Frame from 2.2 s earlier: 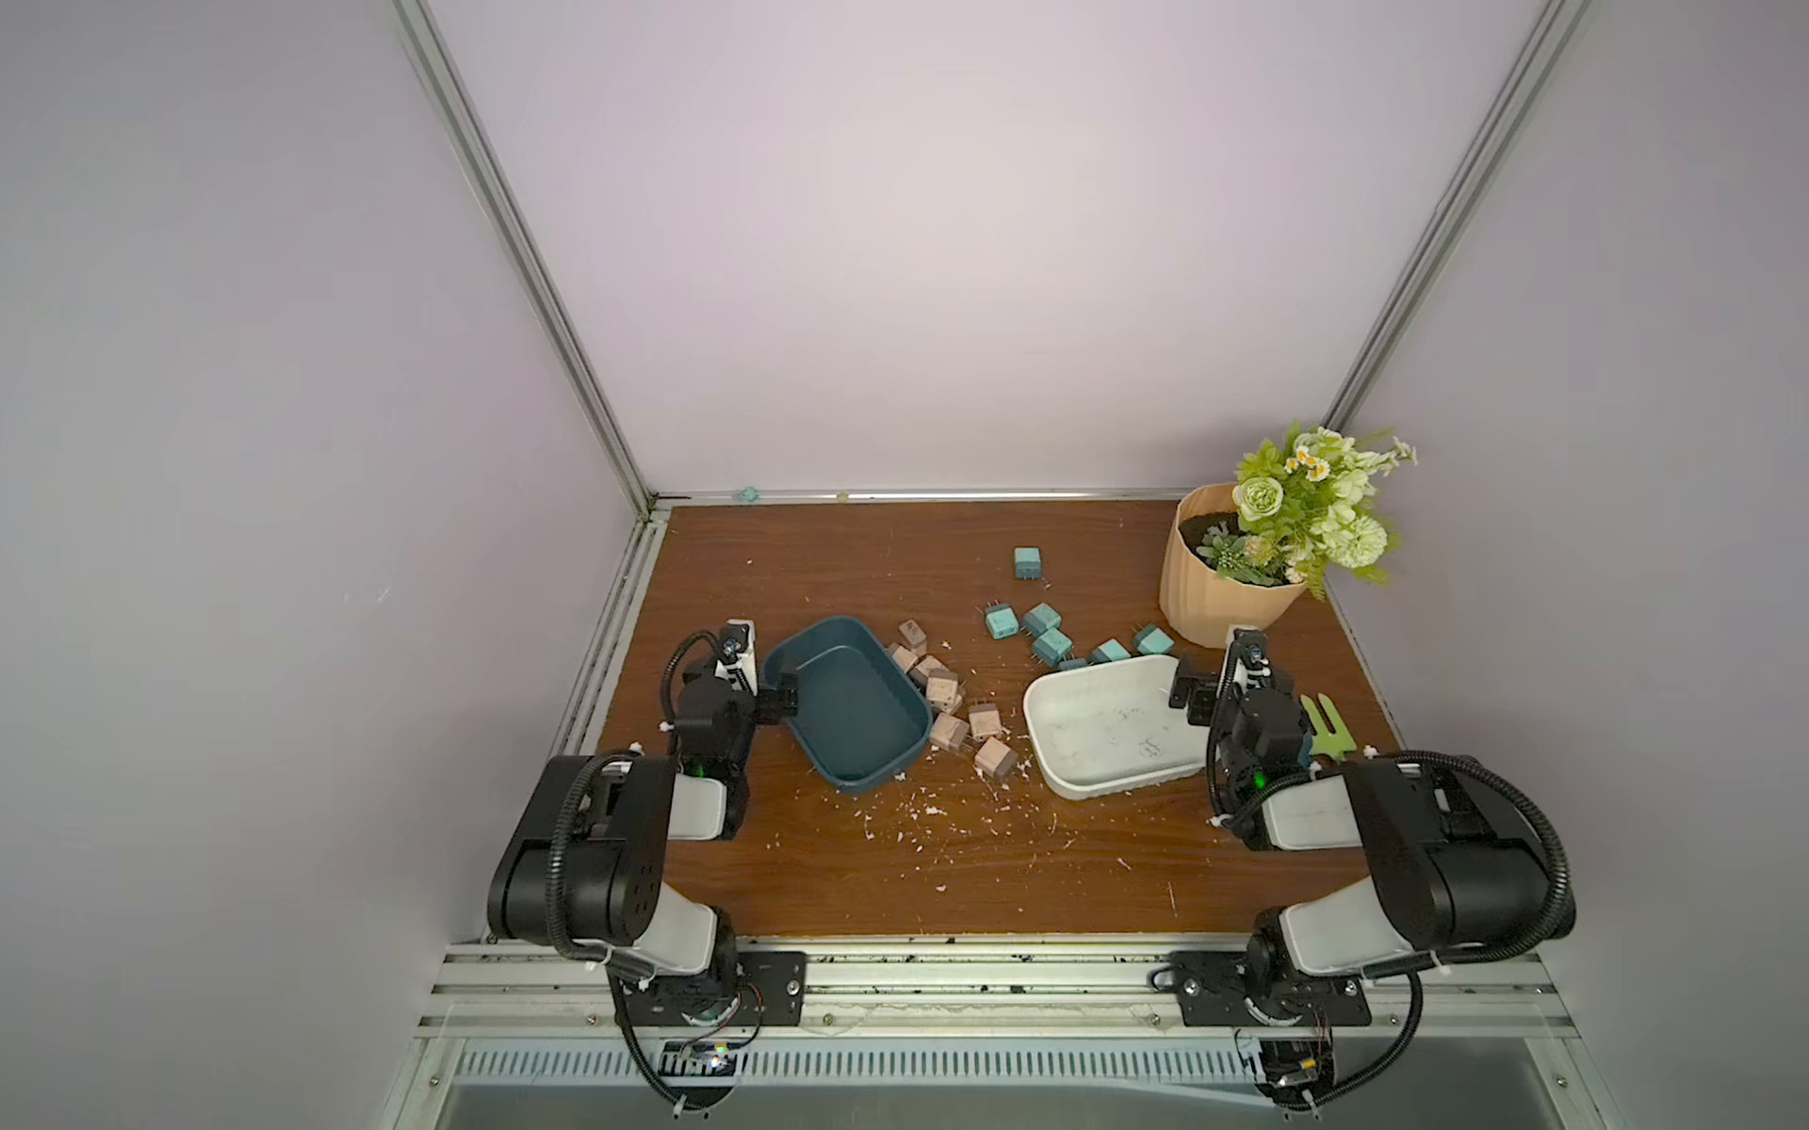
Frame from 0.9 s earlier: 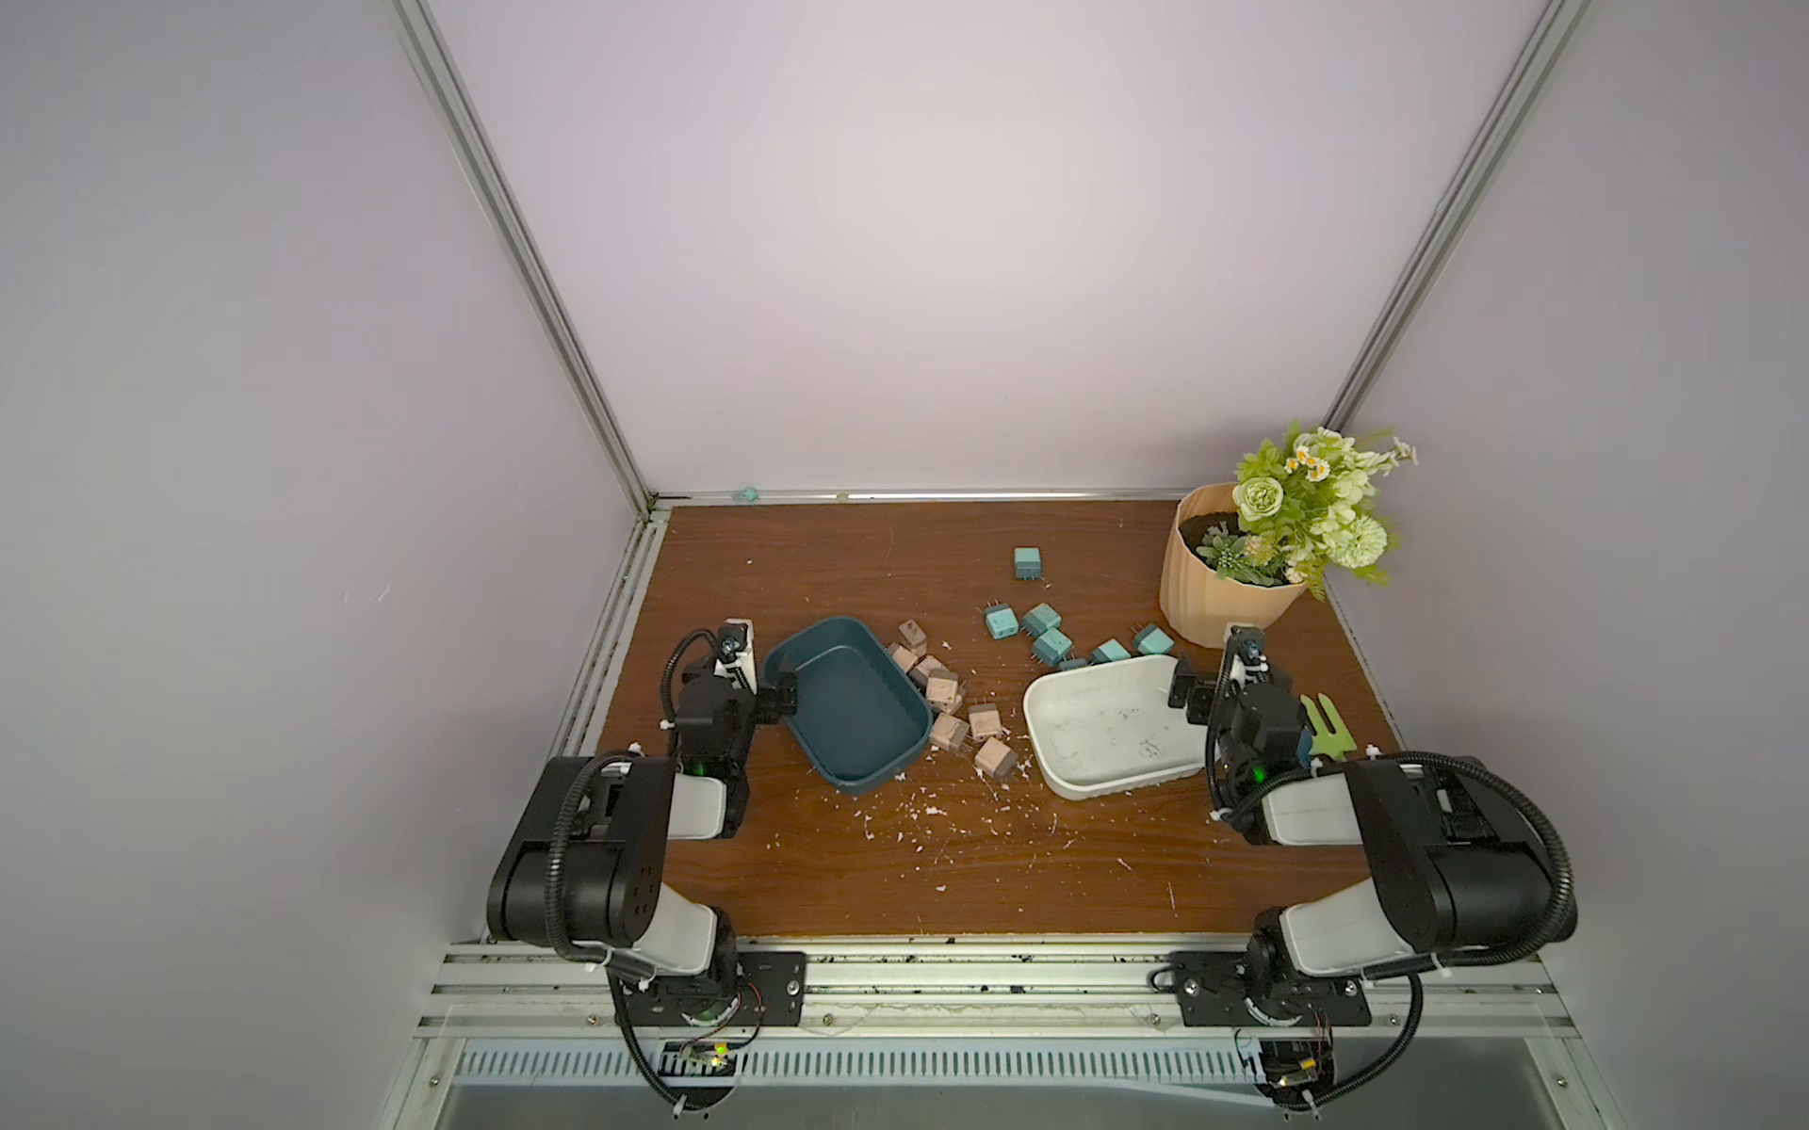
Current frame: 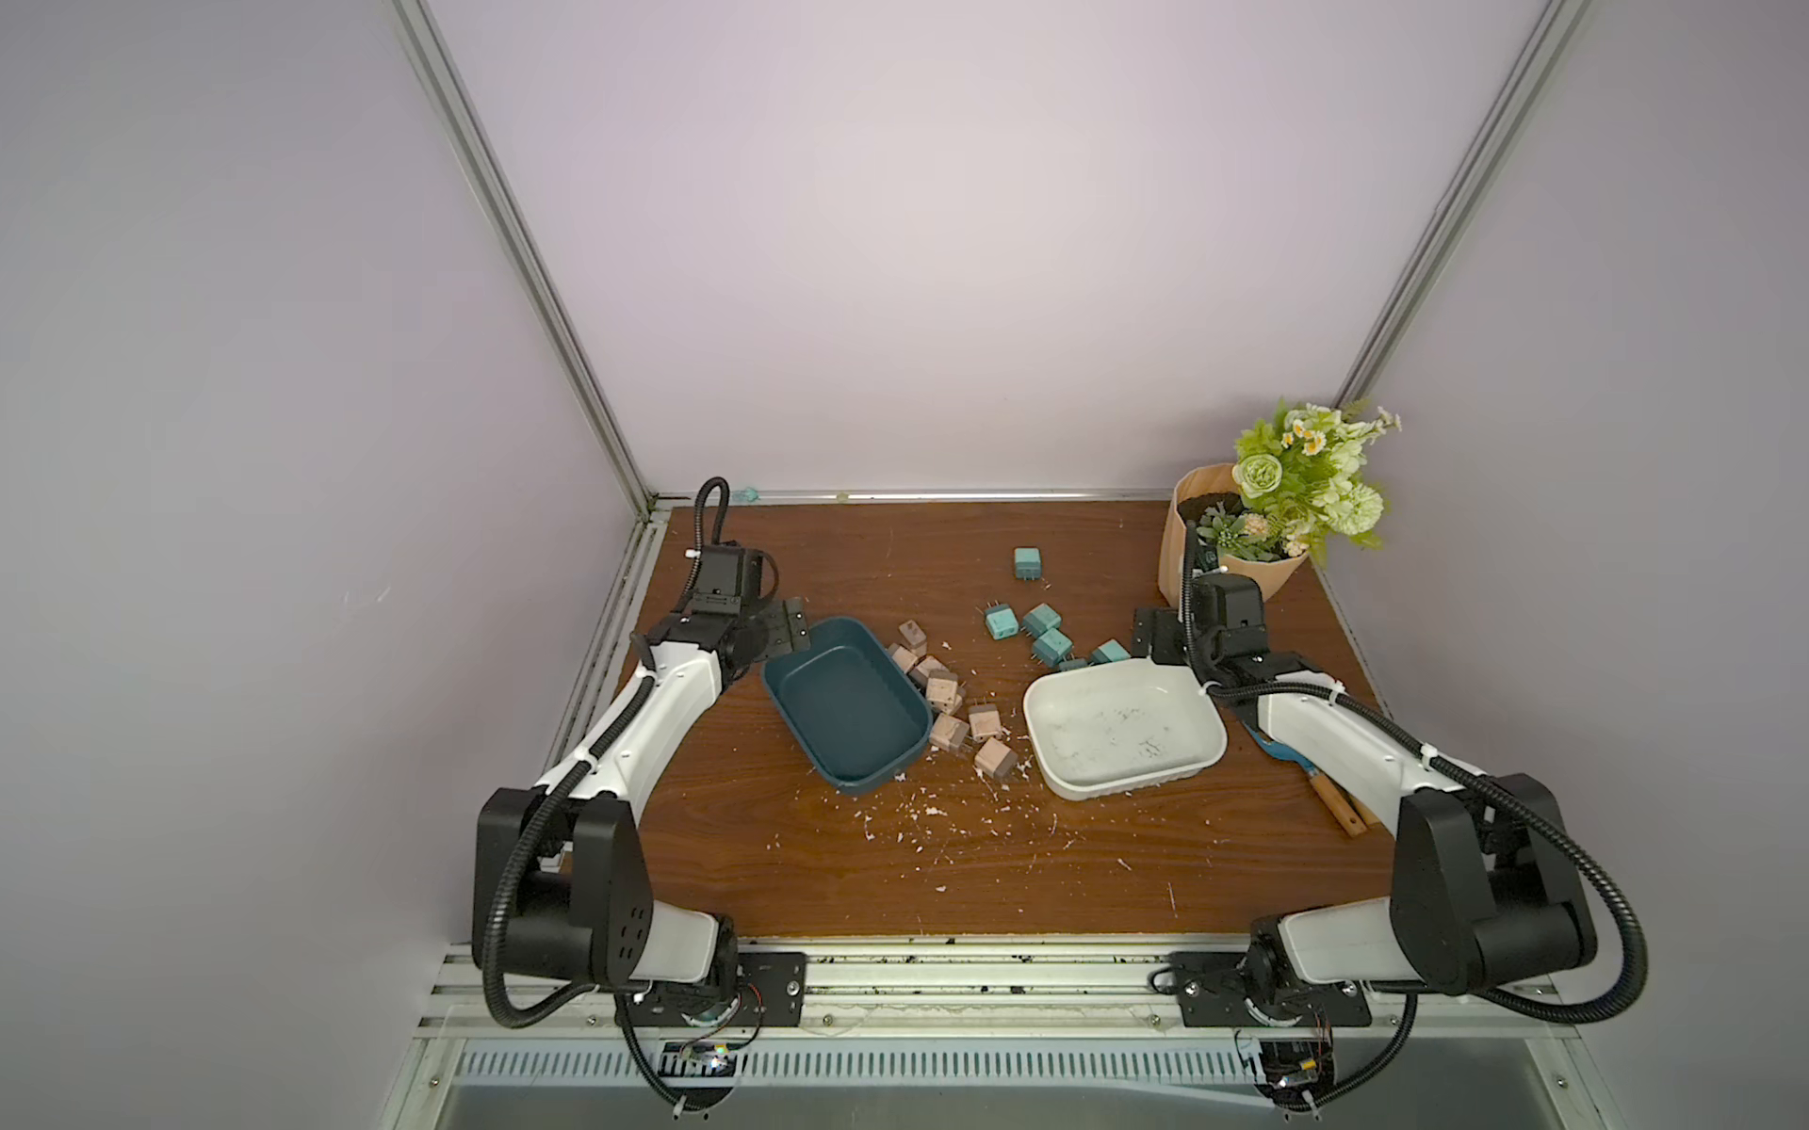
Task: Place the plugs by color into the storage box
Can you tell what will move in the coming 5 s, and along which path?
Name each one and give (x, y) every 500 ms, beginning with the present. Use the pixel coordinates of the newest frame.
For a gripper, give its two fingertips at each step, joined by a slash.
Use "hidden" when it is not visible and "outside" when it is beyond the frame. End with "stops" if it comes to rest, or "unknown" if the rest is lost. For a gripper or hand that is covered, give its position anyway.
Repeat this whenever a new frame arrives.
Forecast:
dark teal storage box: (848, 703) (848, 703) (848, 703) (840, 707) (808, 723) stops
robot's left gripper: (728, 638)/(796, 621) (742, 753)/(801, 725) (761, 756)/(812, 721) (744, 763)/(787, 736) (725, 752)/(771, 724) (730, 754)/(780, 727) (733, 751)/(783, 725) (734, 751)/(784, 725) (733, 710)/(782, 682) (732, 734)/(781, 704) (732, 759)/(781, 727)
robot's right gripper: (1136, 623)/(1202, 627) (1032, 632)/(1093, 624) (977, 628)/(1025, 617) (931, 672)/(973, 657) (933, 678)/(976, 667) (930, 712)/(962, 704) (914, 687)/(956, 674) (928, 699)/(956, 689) (917, 680)/(945, 670) (924, 703)/(950, 692) (913, 711)/(954, 693)

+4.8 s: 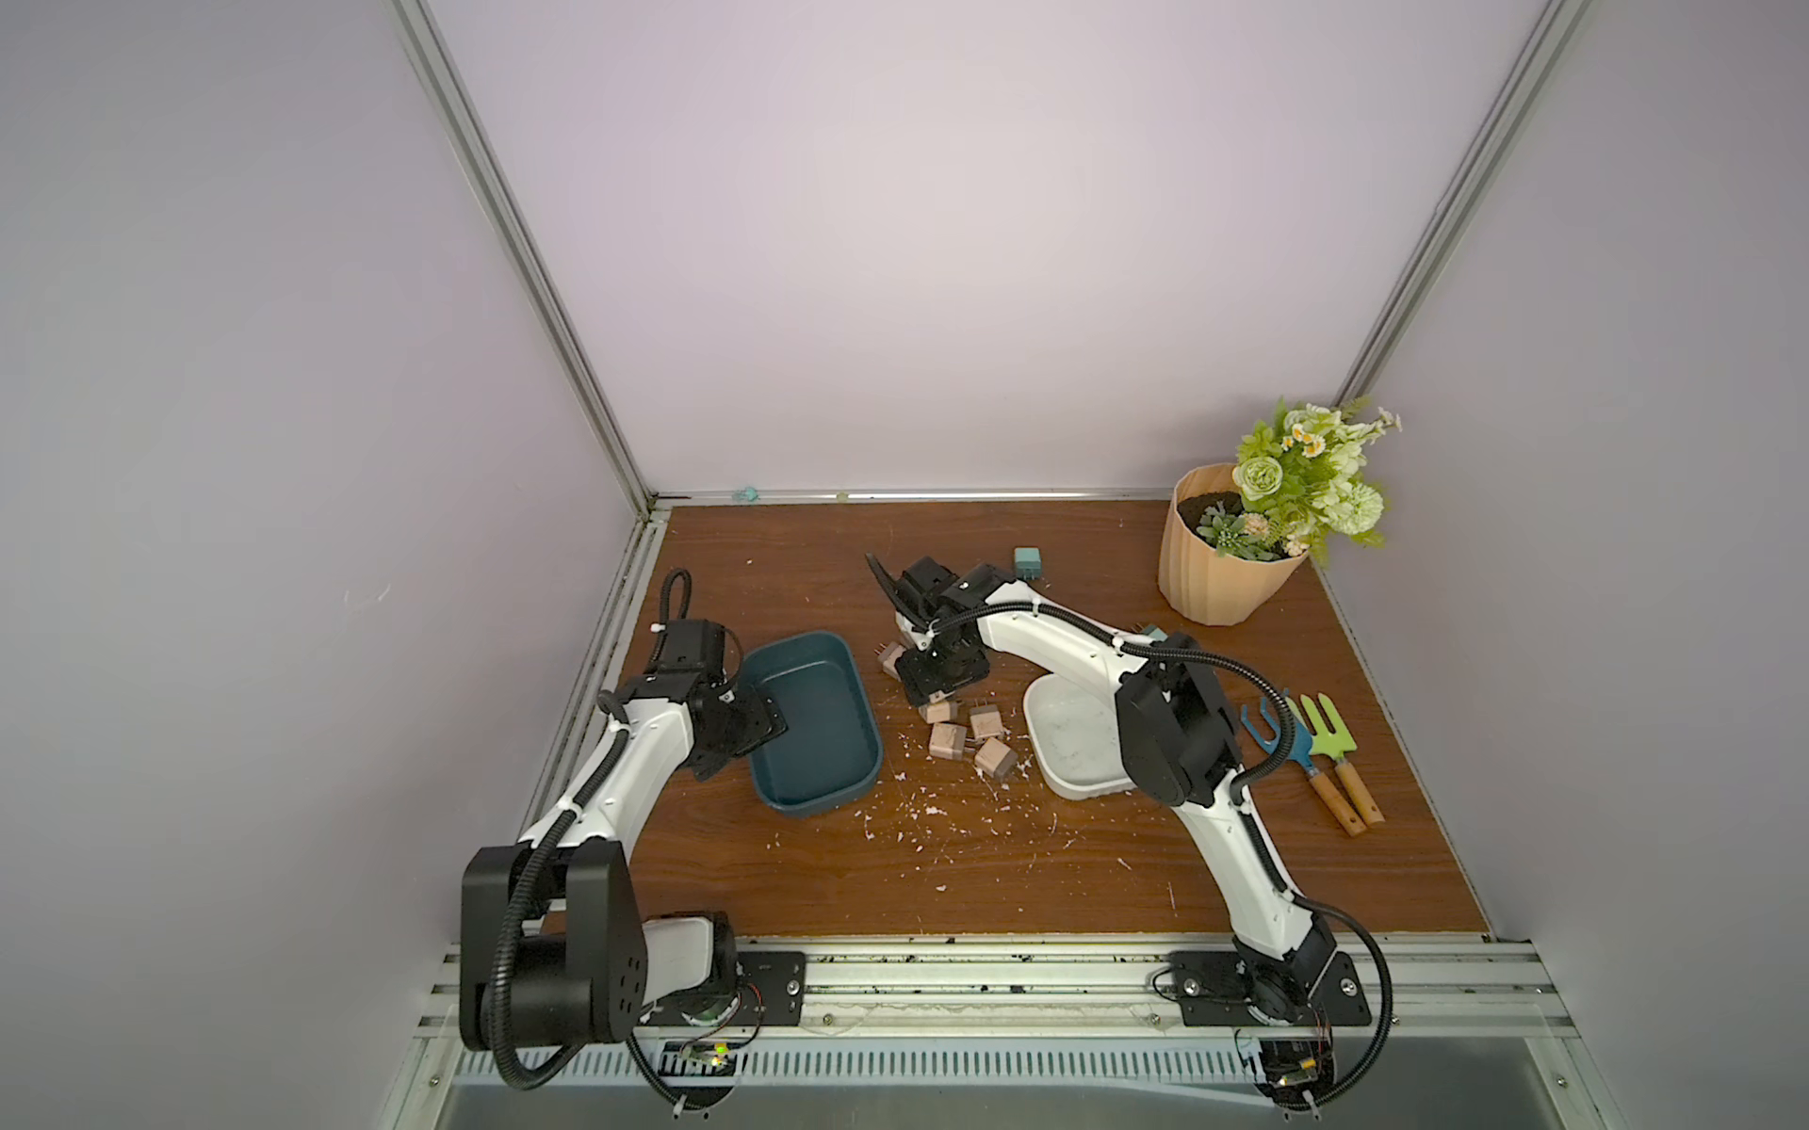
robot's left gripper: (732, 753)/(781, 722) (733, 757)/(781, 726) (734, 755)/(782, 724) (735, 756)/(783, 725) (736, 749)/(784, 718) (720, 685)/(768, 653) (667, 721)/(715, 681) (687, 765)/(733, 723) (698, 766)/(743, 724) (718, 746)/(763, 709) (731, 770)/(773, 736)
robot's right gripper: (913, 705)/(951, 690) (921, 719)/(955, 704) (910, 705)/(952, 685) (916, 701)/(948, 684) (923, 700)/(946, 688) (881, 648)/(905, 637) (815, 729)/(838, 716) (810, 731)/(833, 716) (802, 730)/(846, 699) (890, 663)/(944, 639) (949, 708)/(999, 687)

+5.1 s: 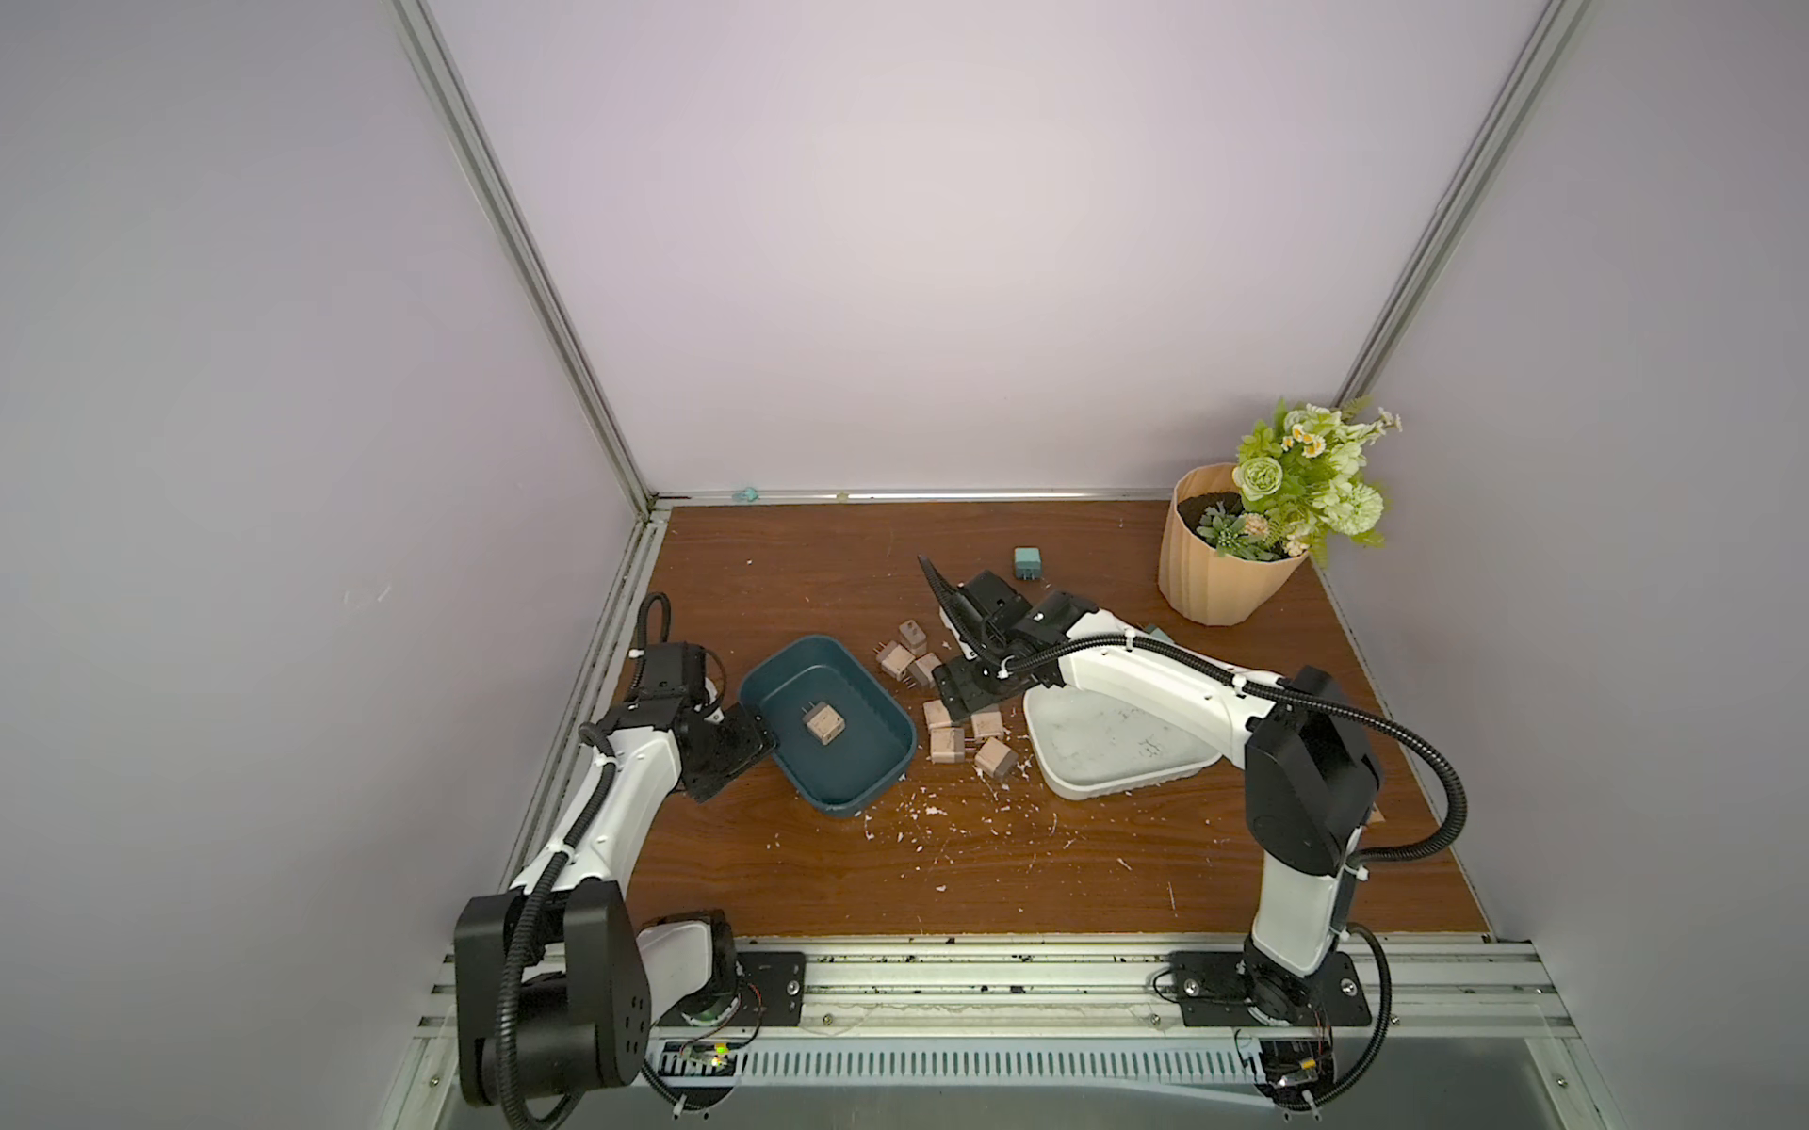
pink plug: (896, 661) (896, 661) (896, 661) (896, 664) (899, 667) (923, 662) (947, 657) (965, 653) (958, 655) hidden hidden
pink plug: (927, 670) hidden (927, 670) (927, 670) (936, 672) (962, 670) (988, 668) (1009, 667) stops
robot's left gripper: (737, 770)/(779, 737) (782, 752)/(814, 734) (742, 768)/(762, 758) (739, 753)/(761, 743) (758, 740)/(779, 732) (793, 724)/(816, 718) (791, 706)/(823, 697) (771, 717)/(803, 705) (768, 733)/(802, 721) (762, 736)/(812, 717) (762, 734)/(817, 713)
robot's right gripper: (946, 706)/(997, 685) (910, 680)/(958, 659) (891, 656)/(937, 637) (870, 669)/(910, 649) (882, 671)/(916, 653) (961, 646)/(999, 635) (960, 642)/(1002, 627) (952, 650)/(985, 636) (942, 658)/(981, 640) (924, 678)/(963, 657) (935, 682)/(972, 661)

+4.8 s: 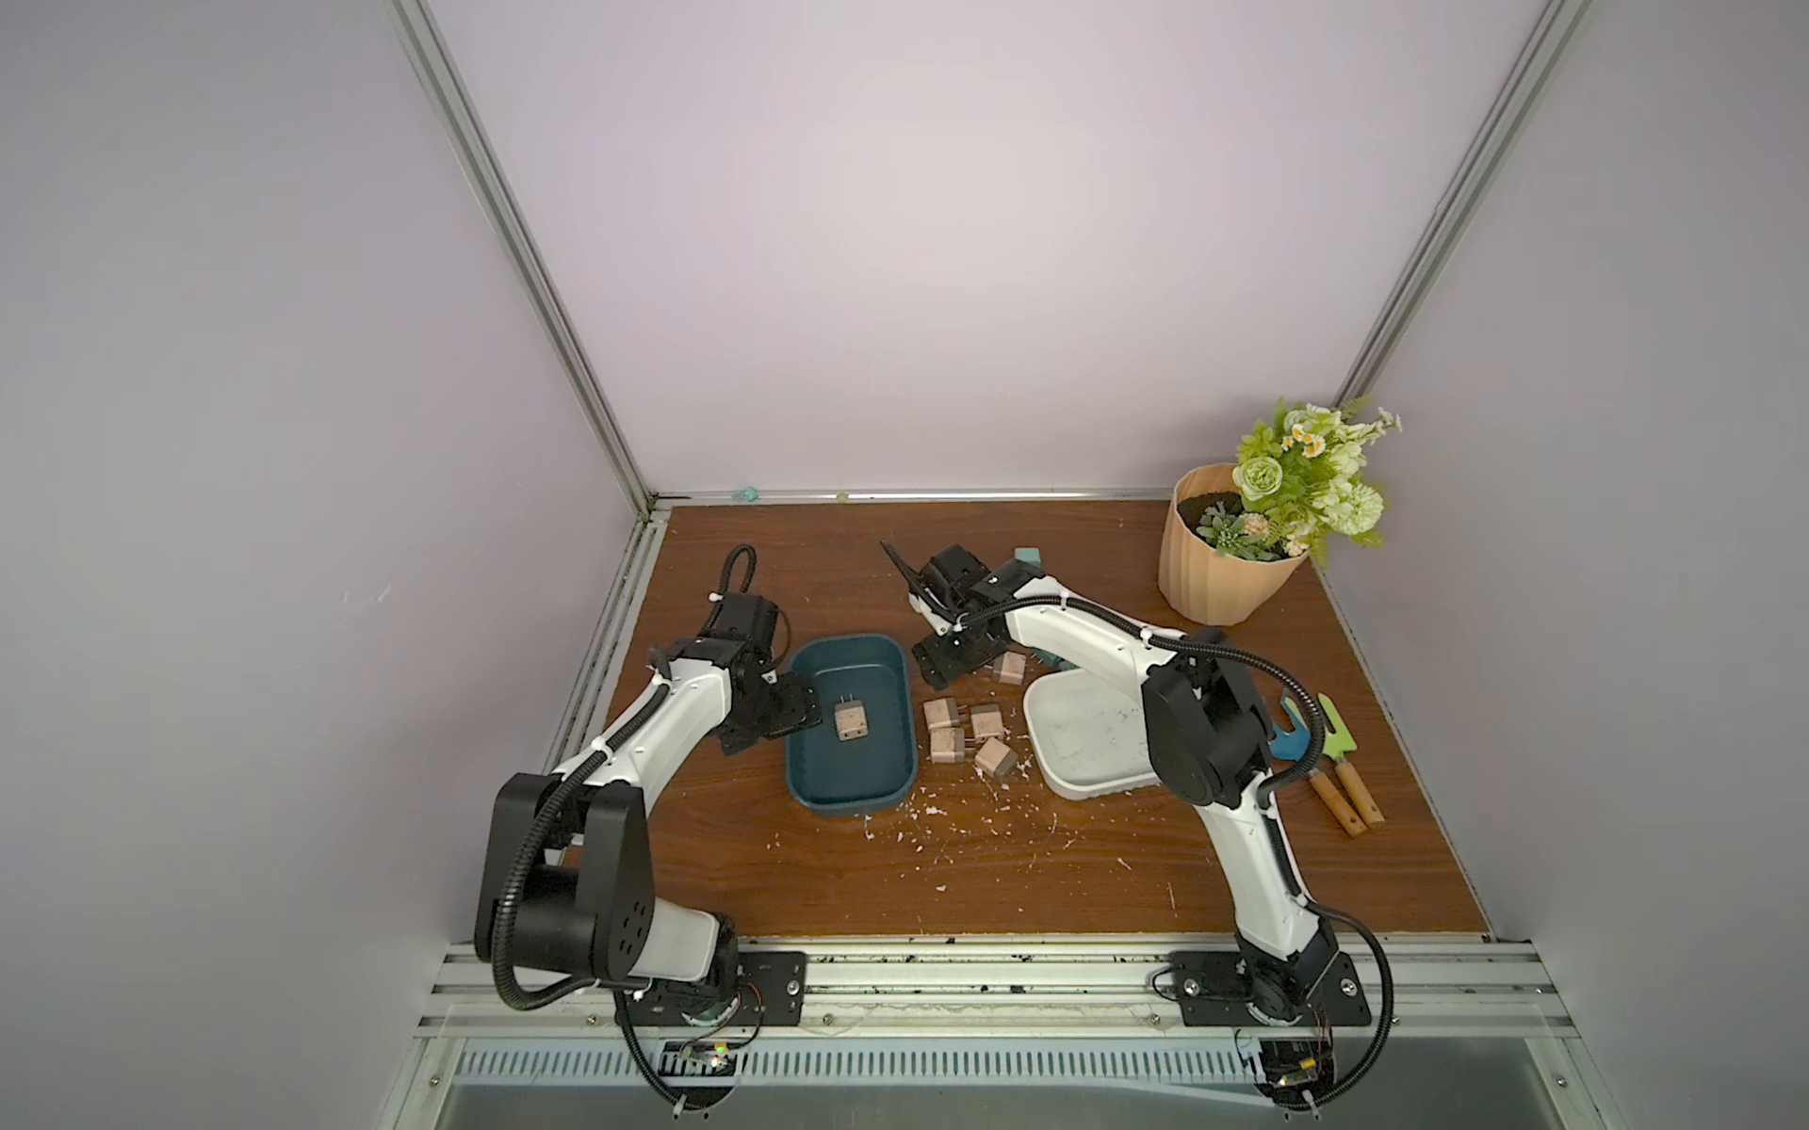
robot's left gripper: (761, 735)/(817, 714) (763, 732)/(818, 712) (767, 730)/(821, 711) (769, 719)/(822, 700) (769, 717)/(822, 699) (770, 721)/(822, 702) (776, 729)/(824, 710) (757, 692)/(802, 668) (736, 711)/(779, 682) (731, 735)/(775, 704) (727, 735)/(771, 703)
robot's right gripper: (931, 681)/(969, 660) (937, 678)/(974, 657) (932, 672)/(970, 649) (924, 681)/(966, 661) (910, 637)/(957, 620) (920, 666)/(958, 645) (936, 679)/(957, 666) (929, 658)/(951, 644) (847, 717)/(870, 698) (820, 778)/(841, 758) (831, 794)/(856, 769)

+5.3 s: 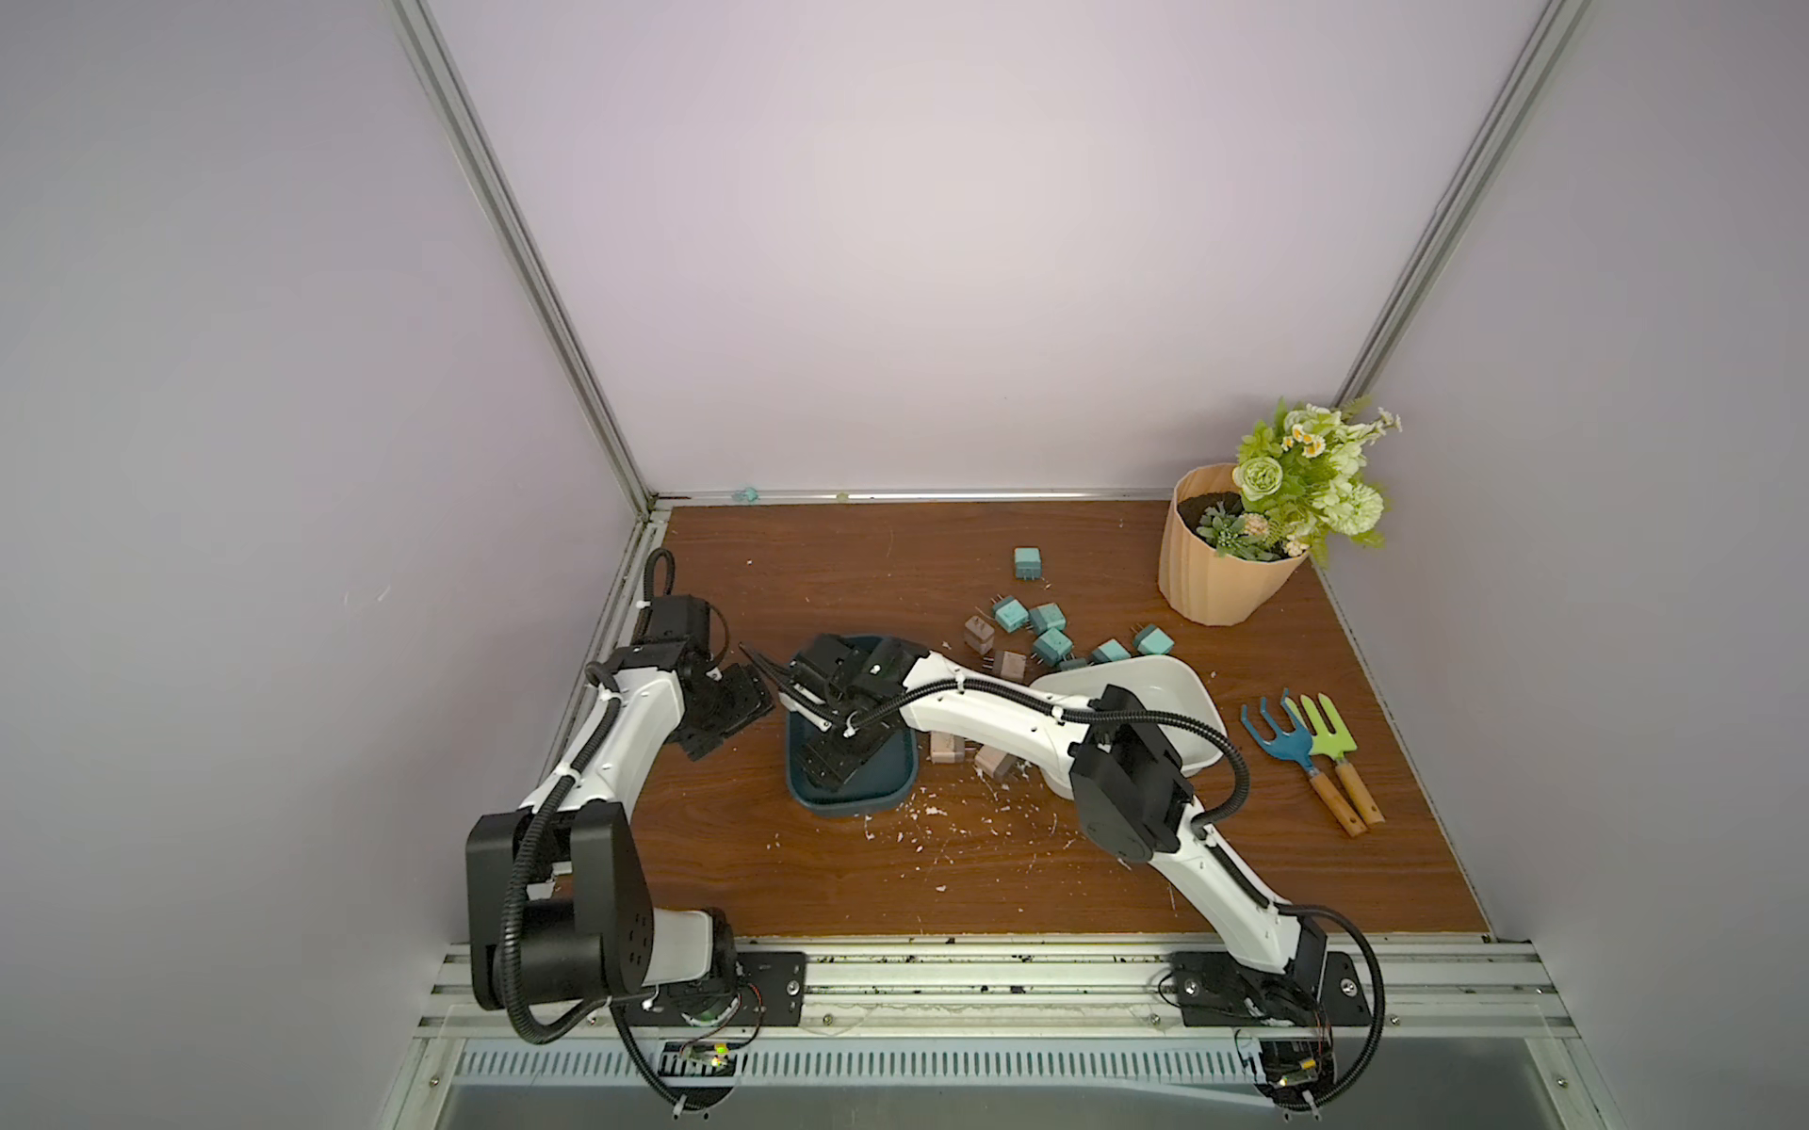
pink plug: (978, 633) (978, 633) (978, 633) hidden (975, 630) hidden hidden hidden (873, 703) stops
robot's right gripper: (821, 784)/(858, 749) (922, 624)/(970, 607) (964, 641)/(1009, 624) (965, 644)/(990, 634) (965, 641)/(980, 635) (882, 663)/(898, 655) (867, 694)/(883, 684) (857, 713)/(880, 697) (880, 655)/(929, 629) (982, 652)/(1032, 626) (986, 683)/(1033, 656)

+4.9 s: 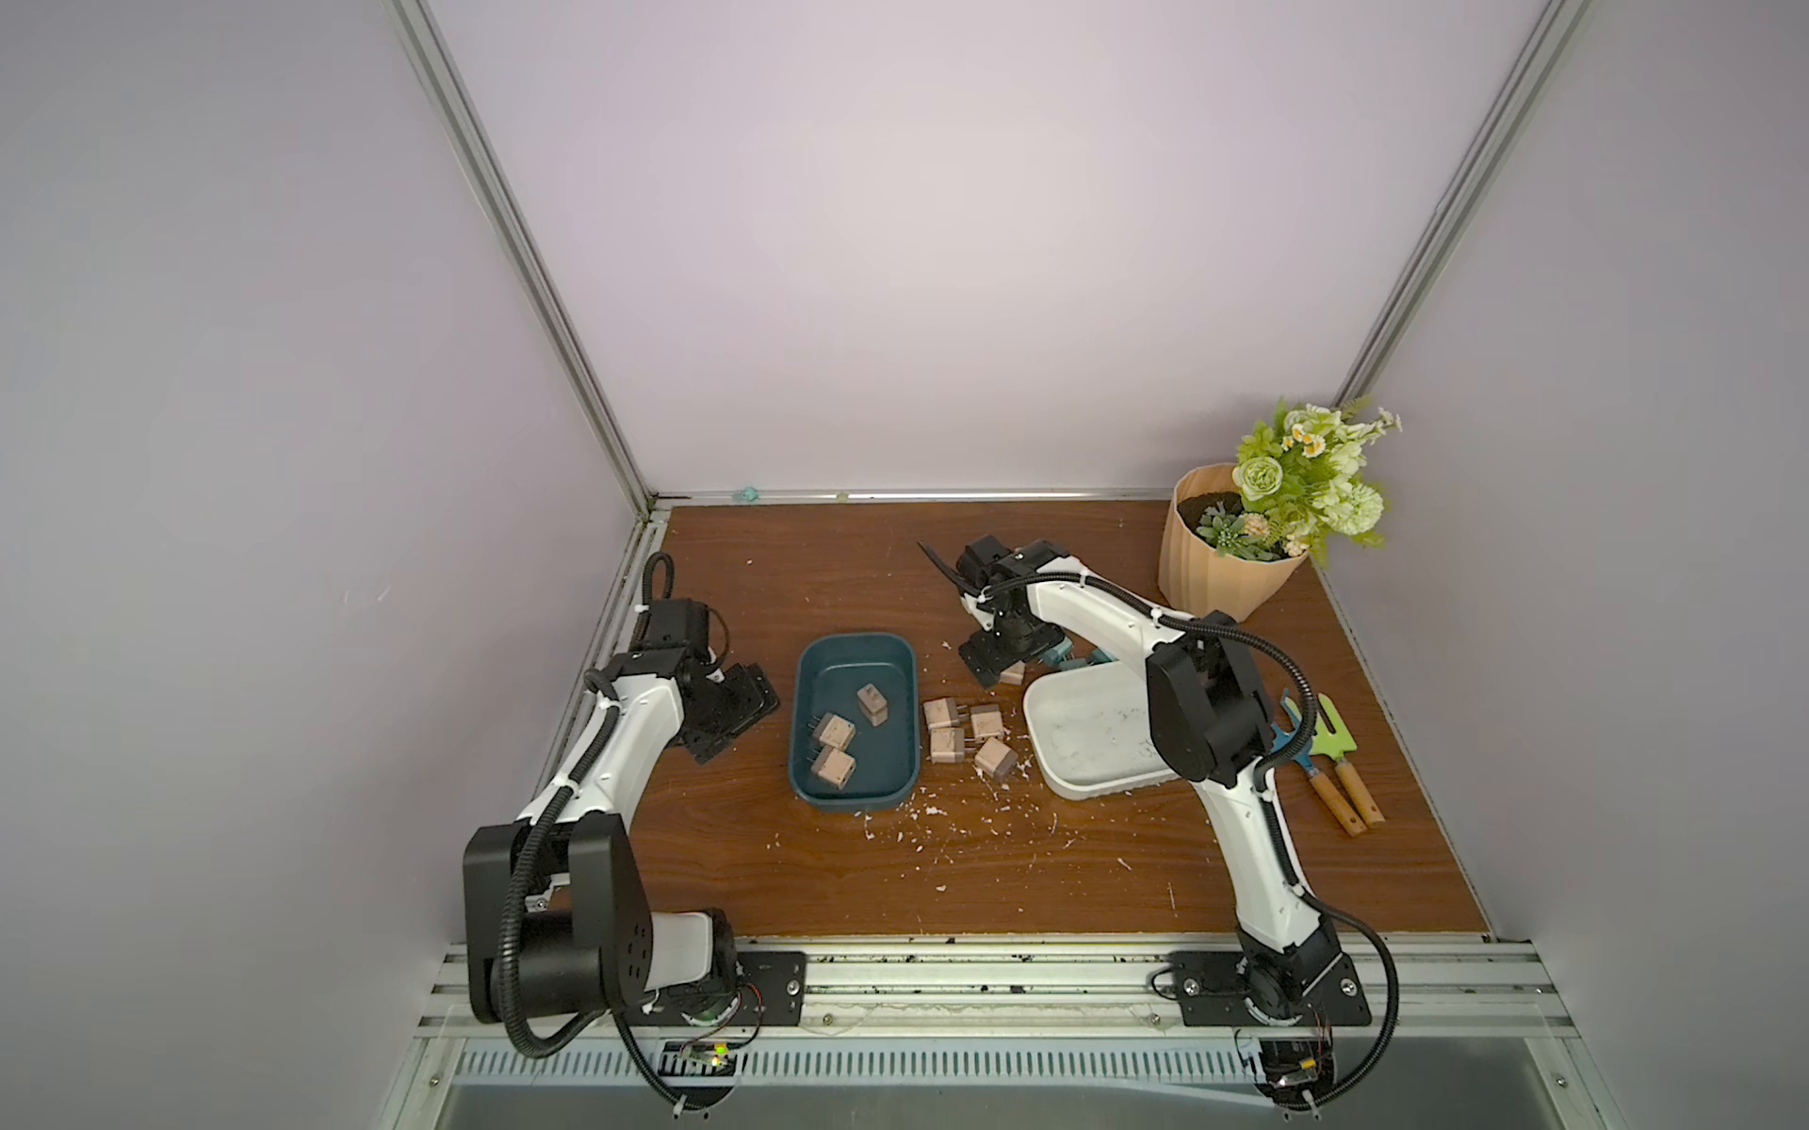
white storage box: (1122, 726) (1122, 726) (1123, 726) (1128, 733) (1145, 751) (1159, 763) stops
teal plug: (1052, 647) (1063, 646) (1071, 644) hidden hidden hidden (1114, 655) (1114, 655) (1114, 655) (1114, 655) hidden
teal plug: (1071, 670) (1071, 670) (1072, 670) (1077, 670) hidden hidden (1108, 689) stops
robot's right gripper: (987, 682)/(1034, 655) (986, 663)/(1029, 641) (1005, 656)/(1046, 640) (1011, 680)/(1055, 663) (1032, 706)/(1086, 687) (1040, 703)/(1095, 690) (1011, 652)/(1058, 641) (1007, 678)/(1052, 667) (995, 701)/(1038, 688) (1004, 686)/(1030, 678) (966, 668)/(990, 658)

